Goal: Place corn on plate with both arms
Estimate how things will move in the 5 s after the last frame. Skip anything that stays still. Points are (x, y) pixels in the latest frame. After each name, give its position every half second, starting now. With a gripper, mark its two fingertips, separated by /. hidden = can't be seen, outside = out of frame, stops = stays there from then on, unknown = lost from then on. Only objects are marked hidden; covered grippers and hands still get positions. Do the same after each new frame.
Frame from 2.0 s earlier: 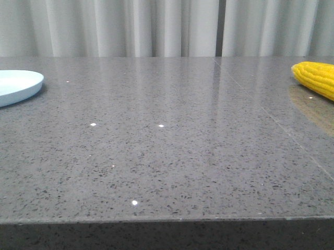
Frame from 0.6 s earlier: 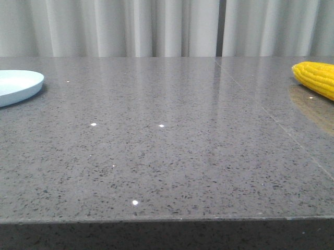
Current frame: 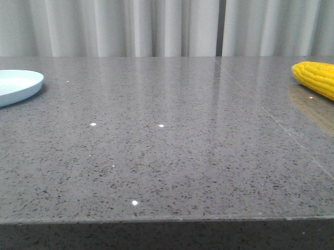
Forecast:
light blue plate: (19, 87) (19, 87) (19, 87) (19, 87) (19, 87) (20, 87) (30, 88) (98, 90) (148, 94) (149, 101) (149, 103)
robot's left gripper: outside outside outside outside outside outside outside (37, 54)/(37, 54) (100, 75)/(101, 75) (85, 53)/(108, 48) outside

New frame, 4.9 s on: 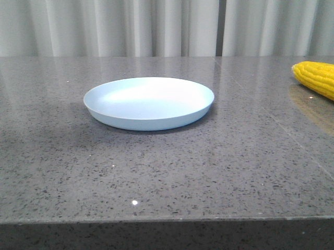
yellow corn cob: (317, 79) (317, 79) (317, 79) (317, 79) (317, 79) (313, 60) (241, 25) (163, 66) (160, 80) (159, 87) (159, 87)
robot's right gripper: outside outside outside outside (311, 81)/outside (317, 67)/outside (217, 27)/(243, 34) (144, 66)/(169, 74) (135, 72)/(173, 85) outside outside

